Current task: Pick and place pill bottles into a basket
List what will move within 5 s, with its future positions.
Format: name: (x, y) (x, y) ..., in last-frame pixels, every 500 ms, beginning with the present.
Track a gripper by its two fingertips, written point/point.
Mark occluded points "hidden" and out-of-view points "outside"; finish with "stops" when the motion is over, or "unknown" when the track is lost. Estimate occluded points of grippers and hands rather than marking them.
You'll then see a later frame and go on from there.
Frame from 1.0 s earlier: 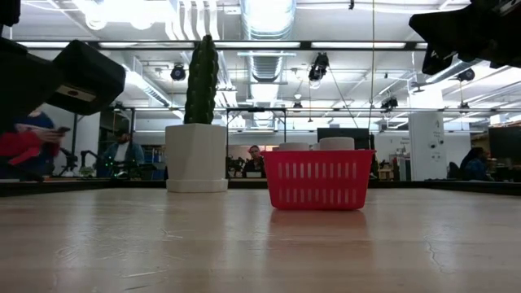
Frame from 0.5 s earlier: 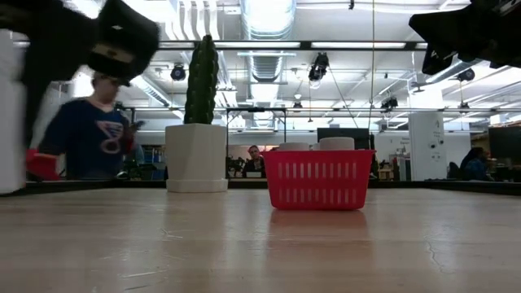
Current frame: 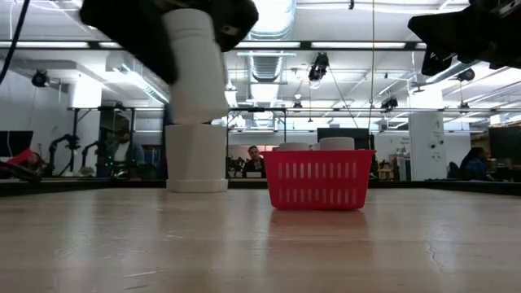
white pill bottle: (195, 68) (243, 98) (282, 123) (284, 124) (285, 124) (290, 172) stops
robot's left gripper: (209, 86)/(175, 82) (274, 83)/(258, 83) (285, 139)/(272, 144) (291, 128)/(278, 133) (289, 128)/(277, 132) (292, 126)/(276, 131) (288, 87)/(278, 87) (236, 13)/(228, 9) outside outside outside

